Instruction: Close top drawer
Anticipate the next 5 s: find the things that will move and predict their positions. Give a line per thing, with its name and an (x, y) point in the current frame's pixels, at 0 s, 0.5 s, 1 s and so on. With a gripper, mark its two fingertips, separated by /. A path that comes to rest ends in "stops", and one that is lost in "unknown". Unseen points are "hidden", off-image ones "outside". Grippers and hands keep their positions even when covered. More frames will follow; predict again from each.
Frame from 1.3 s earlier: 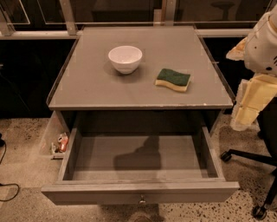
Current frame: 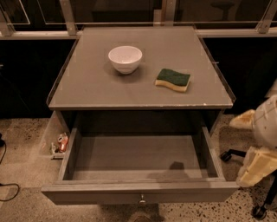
gray drawer with metal knob: (141, 159) (141, 159) (141, 159) (141, 159) (141, 159) (141, 158) (141, 157) (141, 157) (140, 151) (140, 143) (140, 139)
robot gripper with yellow fingers: (230, 124)/(241, 183) (228, 158)/(232, 180) (226, 173)/(227, 181) (220, 182)/(221, 188) (205, 189)/(206, 194) (198, 190)/(199, 195) (195, 191)/(196, 195) (195, 191)/(195, 196) (193, 181)/(191, 195) (189, 165)/(185, 194) (184, 157)/(181, 176)

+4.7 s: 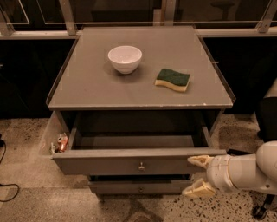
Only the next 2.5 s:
gray drawer with metal knob: (140, 140) (140, 139) (140, 134) (140, 134) (140, 131) (140, 127)
robot gripper with yellow fingers: (188, 160)/(183, 193) (182, 156)/(180, 167) (181, 148)/(181, 151) (182, 147)/(180, 155) (187, 135)/(180, 168) (192, 124)/(182, 176)

